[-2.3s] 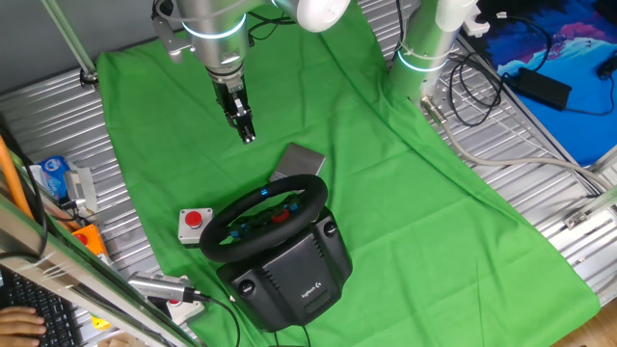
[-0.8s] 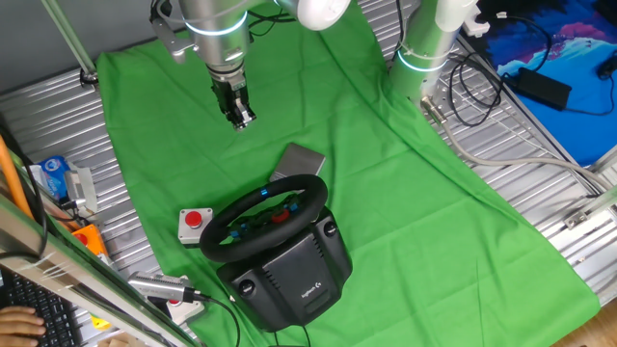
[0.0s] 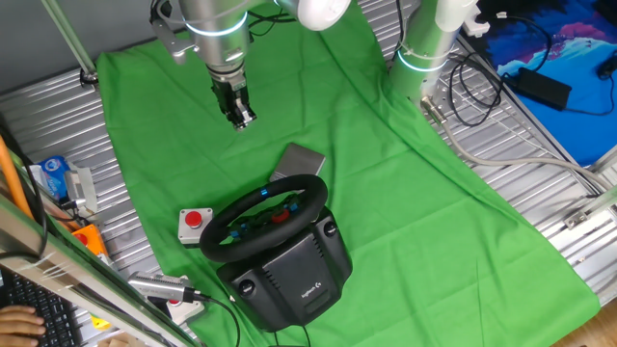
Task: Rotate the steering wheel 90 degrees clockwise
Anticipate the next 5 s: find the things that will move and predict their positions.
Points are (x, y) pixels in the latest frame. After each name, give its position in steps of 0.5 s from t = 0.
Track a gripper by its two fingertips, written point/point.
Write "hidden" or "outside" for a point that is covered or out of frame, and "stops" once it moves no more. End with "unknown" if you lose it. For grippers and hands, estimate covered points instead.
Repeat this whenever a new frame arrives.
gripper: (238, 128)/(238, 128) (238, 128)/(238, 128) (238, 128)/(238, 128) (239, 128)/(239, 128) (238, 128)/(238, 128) (239, 128)/(239, 128) (238, 128)/(238, 128) (244, 134)/(244, 134) (258, 157)/(258, 157) (261, 169)/(261, 169) (262, 169)/(262, 169)

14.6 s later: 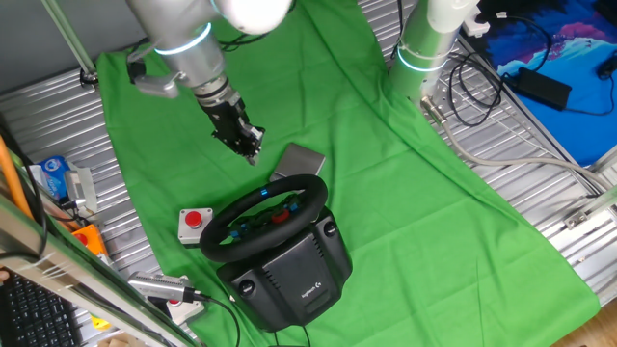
gripper: (254, 162)/(254, 162) (255, 162)/(255, 162) (255, 162)/(255, 162) (255, 162)/(255, 162) (255, 162)/(255, 162) (256, 162)/(256, 162) (266, 166)/(266, 166) (270, 179)/(270, 179) stops

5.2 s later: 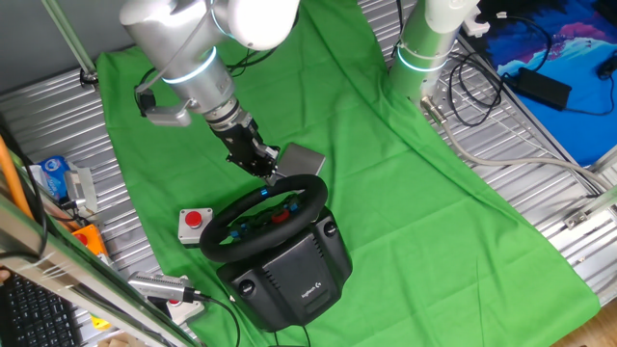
gripper: (272, 182)/(272, 182) (272, 182)/(272, 182) (272, 182)/(272, 182) (272, 181)/(272, 181) (272, 181)/(272, 181) (272, 181)/(272, 181) (273, 181)/(273, 181) (274, 182)/(274, 182) (282, 183)/(282, 183) (293, 186)/(293, 186) (300, 192)/(300, 192)

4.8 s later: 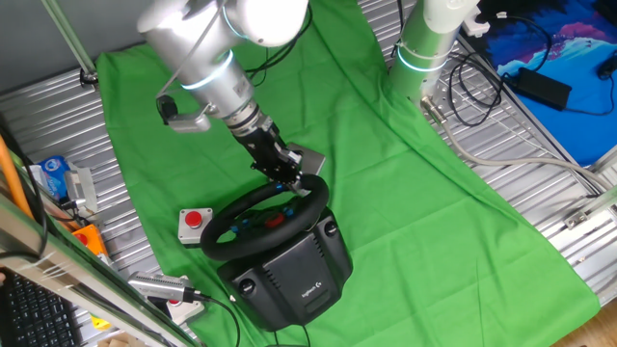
gripper: (298, 189)/(298, 189) (305, 198)/(305, 198) (308, 204)/(308, 204) (309, 209)/(309, 209) (305, 215)/(305, 215) (306, 214)/(306, 214) (304, 209)/(304, 209) (301, 202)/(301, 202) (292, 195)/(292, 195) (288, 191)/(288, 191) (286, 187)/(286, 187)

